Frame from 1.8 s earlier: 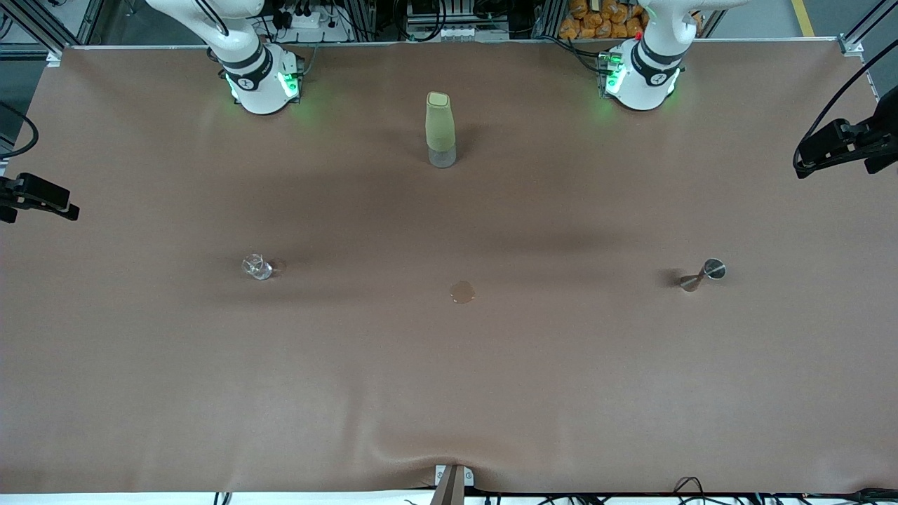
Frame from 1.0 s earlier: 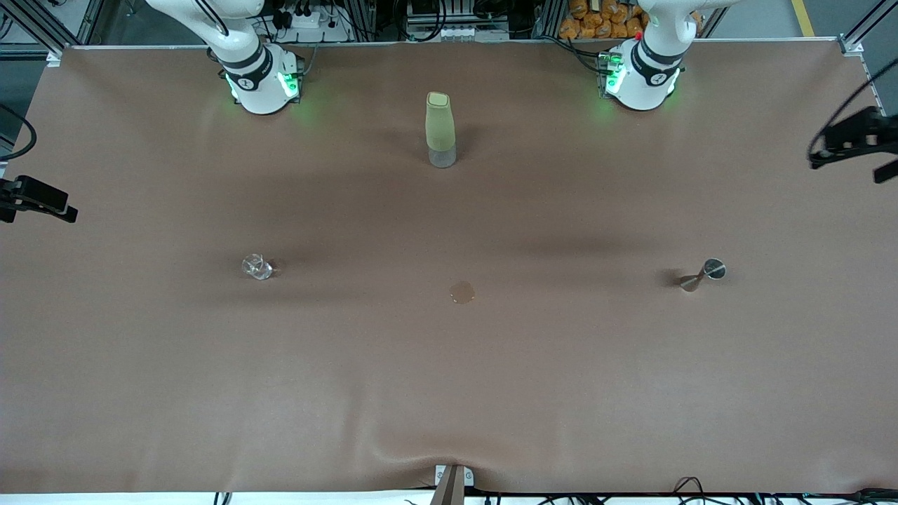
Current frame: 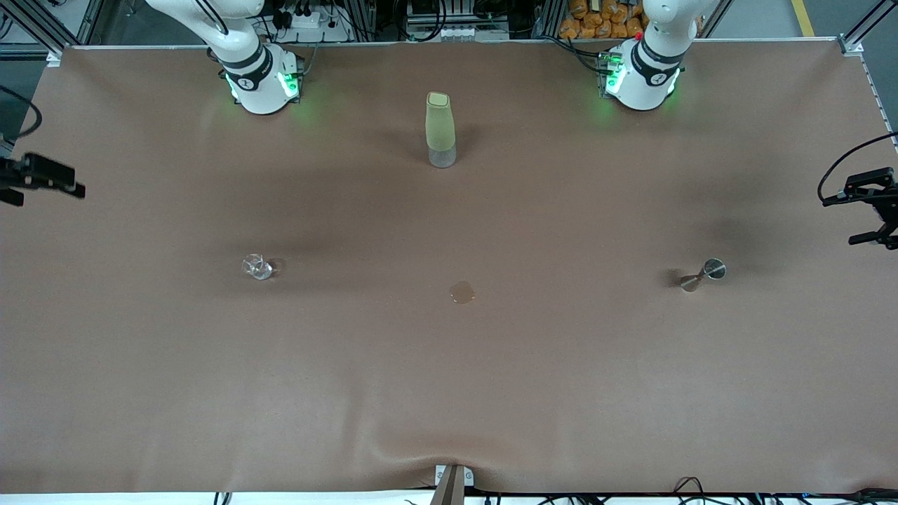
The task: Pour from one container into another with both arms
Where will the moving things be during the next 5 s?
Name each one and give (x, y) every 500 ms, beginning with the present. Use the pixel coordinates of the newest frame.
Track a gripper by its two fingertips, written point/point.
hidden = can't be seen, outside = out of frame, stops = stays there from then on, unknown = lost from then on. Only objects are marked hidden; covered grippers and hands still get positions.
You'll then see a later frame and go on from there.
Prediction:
robot's left gripper: (824, 206)/(849, 241) (783, 226)/(797, 264) (742, 241)/(753, 276) (720, 245)/(730, 275) (712, 254)/(721, 281) (702, 258)/(711, 285) (697, 264)/(706, 291) (694, 267)/(702, 291) (692, 269)/(699, 291) stops
robot's right gripper: (25, 200)/(82, 193) (11, 179)/(63, 148) (14, 192)/(50, 145) (62, 212)/(81, 164) (118, 240)/(129, 197) (176, 266)/(183, 227) (204, 274)/(213, 239) (221, 278)/(231, 244) (239, 282)/(248, 248) (257, 285)/(265, 251) (269, 288)/(277, 254)

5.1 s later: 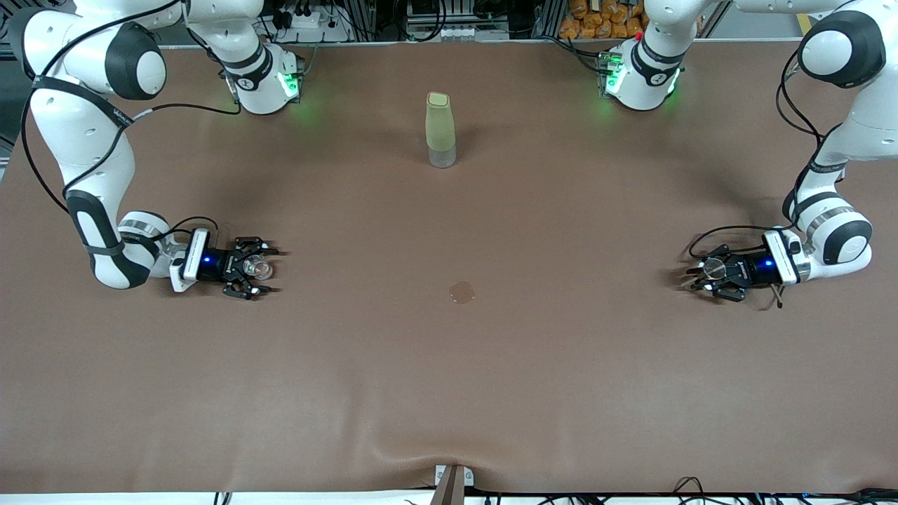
small clear glass: (257, 267) (257, 267) (257, 267) (261, 267) (263, 258) (265, 250) (261, 227) (266, 212) (300, 208) (345, 205) (386, 209)
steel jigger: (703, 275) (703, 275) (703, 275) (706, 283) (666, 288) (624, 294) (558, 299) (514, 298) (483, 297) (474, 295) (467, 293)
robot's left gripper: (689, 273)/(693, 287) (689, 273)/(693, 285) (689, 275)/(691, 283) (692, 284)/(695, 292) (671, 293)/(673, 302) (613, 292)/(612, 301) (542, 295)/(541, 304) (499, 296)/(498, 305) (467, 293)/(466, 303) (459, 291)/(458, 301) (457, 289)/(456, 299)
robot's right gripper: (270, 288)/(277, 254) (270, 288)/(277, 255) (277, 278)/(280, 267) (283, 274)/(284, 268) (297, 269)/(298, 263) (293, 258)/(293, 251) (292, 232)/(293, 224) (301, 218)/(302, 210) (339, 216)/(340, 208) (396, 211)/(398, 202) (421, 218)/(422, 210)

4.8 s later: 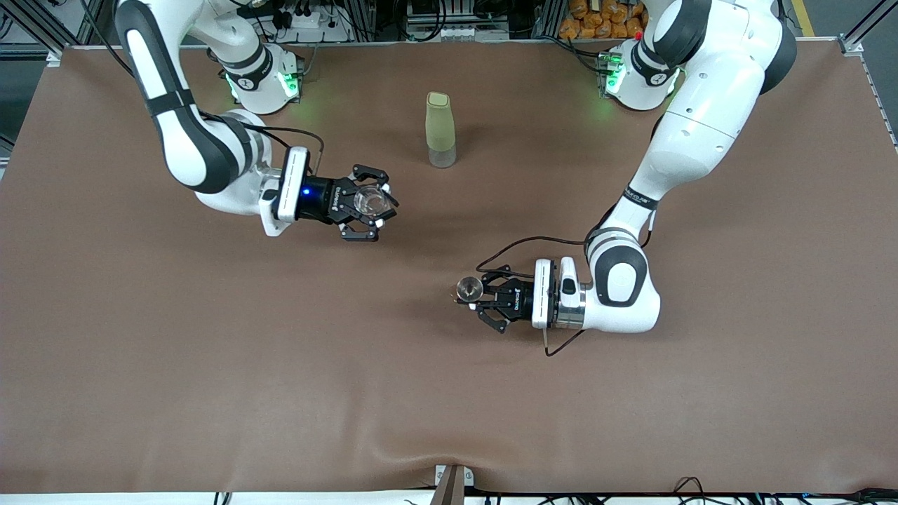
small clear glass: (372, 203) (409, 218) (435, 234) (446, 241) (445, 244) (439, 250) (448, 243) (465, 232) (467, 236) (460, 243) (460, 244)
robot's right gripper: (407, 213)/(409, 205) (443, 229)/(444, 221) (466, 247)/(468, 239) (479, 253)/(480, 245) (479, 253)/(481, 245) (471, 261)/(473, 253) (475, 257)/(477, 249) (503, 238)/(505, 230) (496, 248)/(498, 240) (490, 255)/(493, 247) (489, 258)/(492, 251)

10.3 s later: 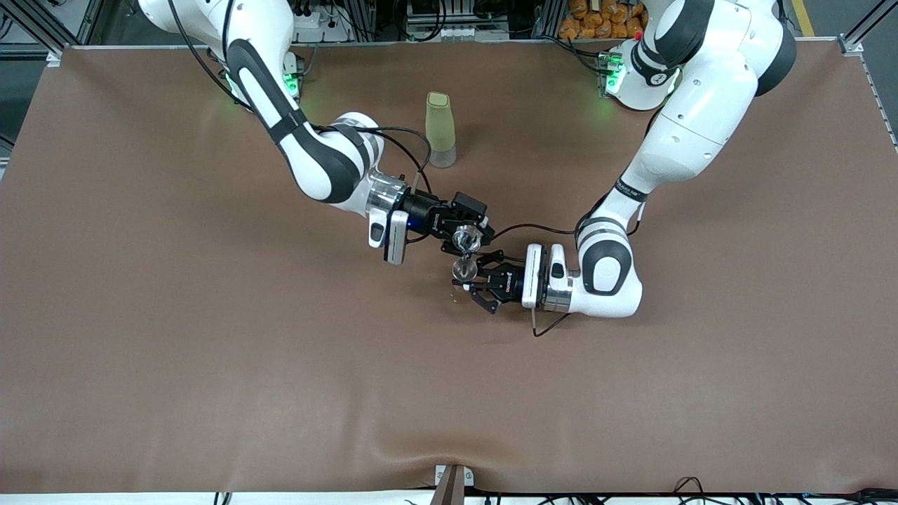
small clear glass: (467, 237) (473, 233) (473, 232) (460, 241) (419, 265) (359, 271) (279, 261) (223, 250) (223, 251) (237, 258) (245, 269)
steel jigger: (464, 274) (466, 274) (466, 274) (467, 274) (470, 276) (501, 279) (569, 281) (639, 281) (680, 281) (692, 276) (691, 272)
robot's left gripper: (453, 272)/(451, 280) (454, 272)/(452, 281) (453, 272)/(452, 281) (453, 271)/(452, 280) (457, 273)/(456, 282) (484, 278)/(483, 287) (554, 281)/(552, 290) (632, 281)/(631, 289) (672, 280)/(673, 288) (679, 273)/(679, 281) (676, 271)/(677, 279)
robot's right gripper: (501, 244)/(503, 238) (506, 238)/(508, 233) (506, 237)/(509, 232) (495, 250)/(497, 242) (450, 285)/(453, 277) (396, 288)/(399, 280) (307, 270)/(309, 263) (245, 258)/(246, 251) (245, 258)/(247, 252) (263, 263)/(264, 257) (268, 273)/(269, 267)

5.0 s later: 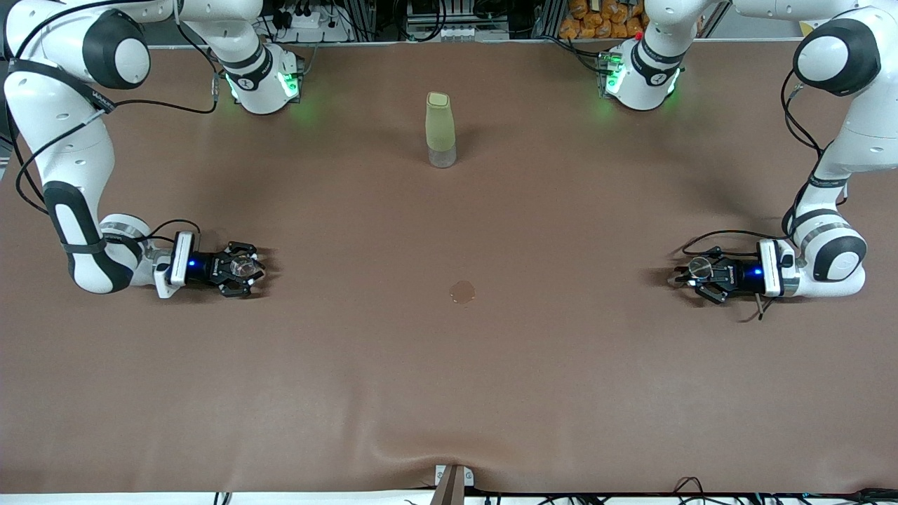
robot's left gripper: (676, 271)/(677, 279) (676, 271)/(677, 279) (680, 263)/(682, 289) (725, 255)/(727, 292) (789, 253)/(796, 293) (814, 254)/(837, 300) (733, 230)/(777, 267) (671, 221)/(726, 242) (754, 189)/(814, 193) (756, 163)/(814, 160) (750, 166)/(806, 160)
robot's right gripper: (268, 274)/(269, 268) (268, 281)/(269, 268) (254, 294)/(260, 259) (227, 288)/(232, 254) (173, 270)/(176, 234) (109, 239)/(125, 209) (62, 214)/(101, 194) (51, 189)/(103, 182) (28, 194)/(84, 192) (24, 199)/(82, 198) (31, 202)/(89, 199)

